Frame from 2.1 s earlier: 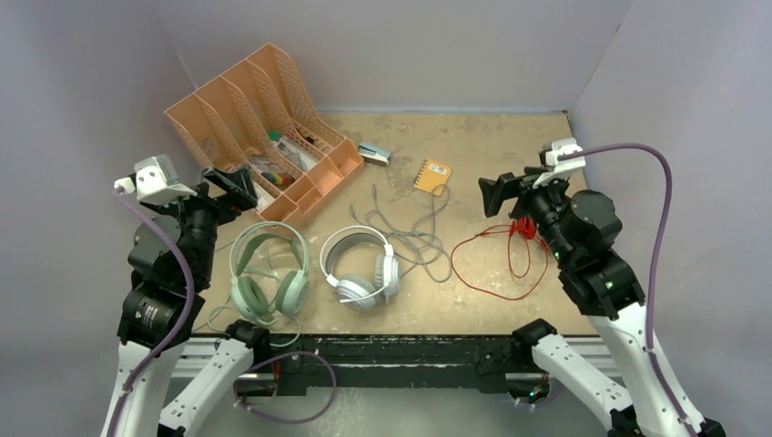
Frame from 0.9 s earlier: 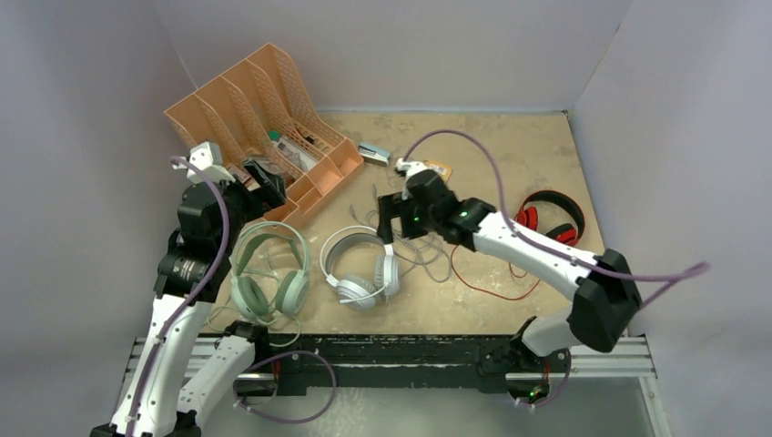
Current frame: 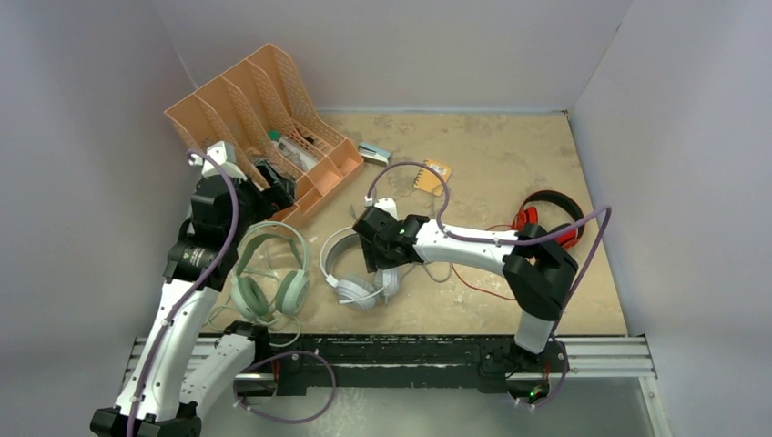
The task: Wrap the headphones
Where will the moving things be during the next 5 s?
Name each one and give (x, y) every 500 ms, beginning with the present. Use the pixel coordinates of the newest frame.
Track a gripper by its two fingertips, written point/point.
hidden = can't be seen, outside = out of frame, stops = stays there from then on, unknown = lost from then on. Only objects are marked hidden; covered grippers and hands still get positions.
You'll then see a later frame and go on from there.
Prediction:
white headphones: (361, 268) (362, 263) (371, 251) (372, 251) (374, 252) (373, 248) (372, 241) (366, 226) (353, 208) (362, 189) (370, 178)
robot's left gripper: (260, 197)/(293, 183) (278, 202)/(309, 190) (305, 223)/(337, 219) (324, 231)/(356, 236) (327, 228)/(347, 232) (329, 229)/(338, 231) (330, 232)/(333, 232) (315, 221)/(318, 221) (296, 212)/(299, 212) (317, 191)/(320, 190) (324, 181)/(327, 181)
robot's right gripper: (374, 265)/(396, 259) (387, 253)/(399, 248) (391, 231)/(401, 221) (388, 229)/(397, 218) (391, 232)/(400, 220) (391, 231)/(400, 220) (389, 230)/(399, 218) (386, 225)/(417, 198) (453, 182)/(490, 178) (430, 219)/(456, 210) (419, 223)/(439, 207)

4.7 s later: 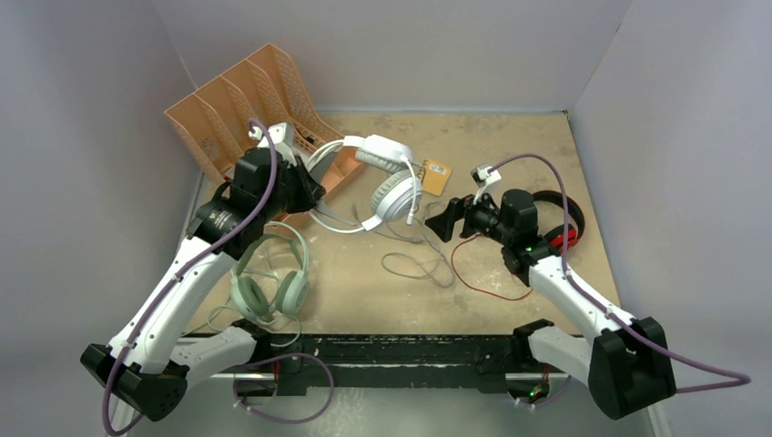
white headphones: (367, 183) (373, 173) (365, 146) (288, 81) (237, 103) (334, 110) (340, 102) (345, 92) (346, 92) (361, 121) (397, 199)
gray headphone cable: (410, 239) (410, 240) (406, 232) (406, 211) (407, 213) (407, 226) (409, 222) (410, 217) (410, 216) (415, 224) (429, 238)
robot's left gripper: (322, 190)/(324, 190) (326, 179)/(328, 178) (324, 158)/(326, 158) (231, 99)/(234, 98) (179, 121)/(182, 119) (279, 129)/(282, 128) (277, 116)/(279, 115) (288, 107)/(290, 106) (288, 100)/(290, 99) (323, 116)/(326, 116) (376, 166)/(377, 167)
robot's right gripper: (426, 220)/(450, 208) (417, 216)/(429, 206) (414, 199)/(417, 196) (440, 192)/(442, 192) (466, 197)/(469, 198) (440, 205)/(460, 202) (440, 205)/(469, 198) (407, 203)/(426, 184) (406, 192)/(420, 176) (426, 183)/(426, 183) (433, 178)/(433, 178)

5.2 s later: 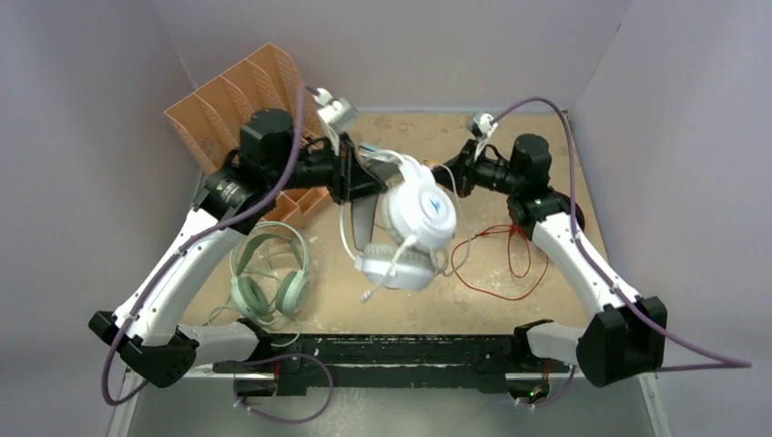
white headphones: (402, 221) (422, 292) (413, 287) (410, 246) (403, 208) (406, 172) (399, 141) (386, 123) (411, 187) (426, 267) (415, 266)
gray headphone cable: (433, 237) (425, 241) (422, 240) (424, 239) (425, 239) (426, 234) (414, 227) (415, 221) (420, 235) (419, 242) (422, 242)
robot's left gripper: (387, 187)/(389, 188) (398, 239)/(400, 242) (379, 237)/(381, 239) (354, 232)/(356, 233) (349, 201)/(352, 201) (398, 172)/(399, 172) (394, 157)/(395, 156) (358, 132)/(360, 131) (394, 163)/(396, 164) (428, 227)/(428, 229) (405, 255)/(406, 257)
robot's right gripper: (428, 173)/(428, 173) (425, 174)/(425, 174) (430, 173)/(430, 173) (443, 162)/(443, 162) (453, 176)/(453, 176) (448, 168)/(448, 168) (400, 171)/(400, 171) (390, 193)/(390, 193) (418, 190)/(418, 190) (411, 181)/(411, 181) (421, 164)/(421, 164)

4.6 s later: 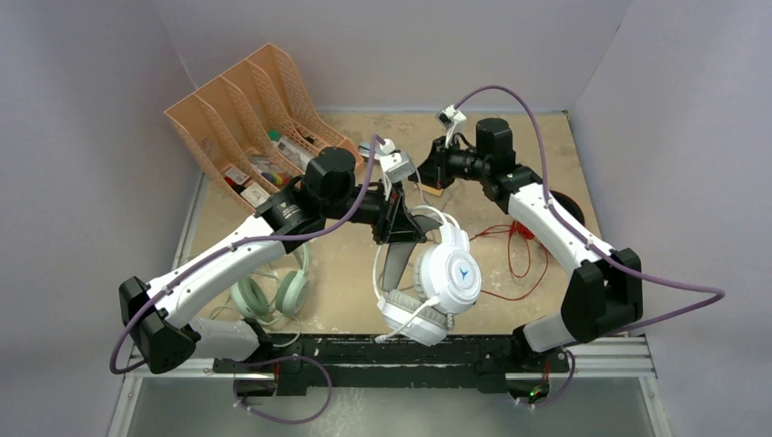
white headphones: (428, 278) (412, 263) (395, 248) (381, 197) (382, 157) (383, 144) (379, 135) (376, 126) (376, 119) (370, 110) (344, 92)
gray headphone cable: (419, 244) (423, 241) (427, 239) (411, 242) (399, 248) (396, 245) (385, 239) (375, 233) (371, 226) (374, 221) (388, 197)
robot's left gripper: (426, 236)/(427, 238) (400, 260)/(401, 262) (354, 239)/(356, 240) (318, 200)/(321, 200) (328, 159)/(331, 158) (322, 142)/(325, 142) (315, 145)/(318, 144) (313, 132)/(316, 131) (316, 127)/(319, 126) (315, 122)/(318, 122) (263, 96)/(266, 94)
robot's right gripper: (411, 175)/(411, 175) (424, 159)/(424, 158) (434, 163)/(435, 163) (422, 181)/(422, 181) (407, 213)/(407, 213) (402, 224)/(408, 217) (398, 226)/(414, 206) (384, 234)/(391, 214) (410, 234)/(424, 213) (381, 250)/(389, 229) (448, 199)/(449, 199)

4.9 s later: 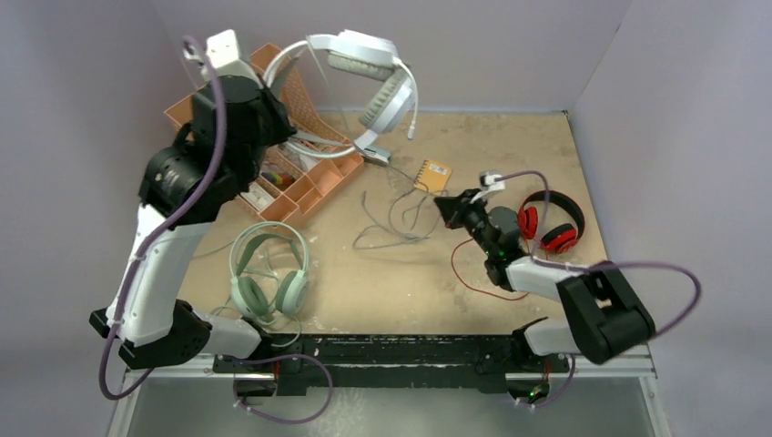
white headphones: (345, 93) (336, 88) (326, 84) (346, 92) (349, 91) (347, 91) (359, 101) (382, 213) (380, 249) (404, 216) (411, 194)
gray headphone cable: (387, 197) (390, 201) (392, 206) (378, 207) (369, 206) (368, 205) (367, 204) (383, 218) (387, 227) (399, 232) (393, 235)
robot's left gripper: (280, 106)/(283, 105) (148, 93)/(151, 91) (204, 96)/(208, 94) (284, 106)/(288, 105) (282, 101)/(286, 100) (282, 102)/(285, 101) (296, 109)/(300, 108) (341, 190)/(344, 191) (348, 206)/(350, 208) (355, 186)/(358, 188) (355, 168)/(358, 169)
robot's right gripper: (434, 198)/(434, 198) (489, 230)/(489, 230) (458, 227)/(472, 229) (403, 218)/(420, 193) (398, 229)/(412, 203) (368, 227)/(374, 197) (362, 199)/(364, 194) (404, 206)/(405, 206) (407, 222)/(408, 221) (400, 232)/(411, 224) (408, 224)/(427, 222)

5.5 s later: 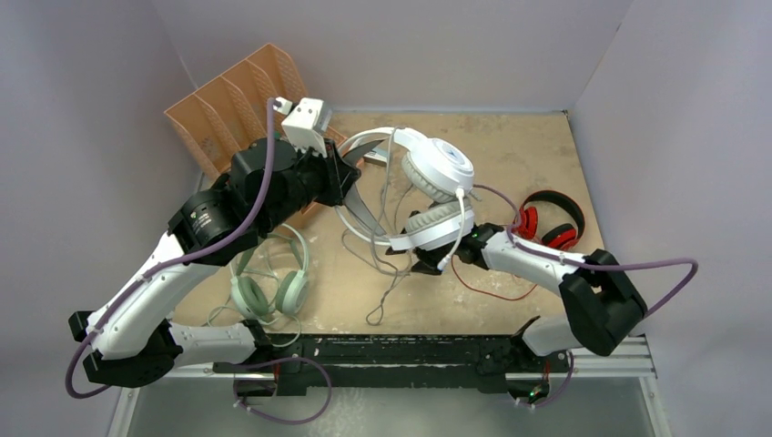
white headphones: (413, 190) (413, 191) (382, 172) (352, 163) (322, 154) (352, 154) (341, 149) (339, 150) (342, 153) (399, 233) (382, 264)
gray headphone cable: (385, 238) (385, 238) (392, 213) (404, 214) (417, 215) (415, 224) (407, 222) (408, 219) (409, 216) (435, 231) (444, 229)
robot's left gripper: (357, 170)/(360, 171) (358, 170)/(361, 171) (327, 159)/(330, 159) (179, 139)/(182, 139) (258, 152)/(262, 152) (292, 154)/(295, 154) (278, 150)/(281, 149) (276, 151)/(280, 150) (280, 152)/(284, 152) (351, 194)/(354, 195) (340, 231)/(342, 233)
robot's right gripper: (388, 252)/(412, 267) (390, 262)/(412, 280) (439, 234)/(439, 234) (532, 206)/(532, 206) (520, 200)/(533, 207) (433, 206)/(461, 195) (413, 250)/(431, 230) (411, 266)/(424, 245) (396, 249)/(401, 241) (434, 203)/(434, 203) (446, 194)/(447, 194)

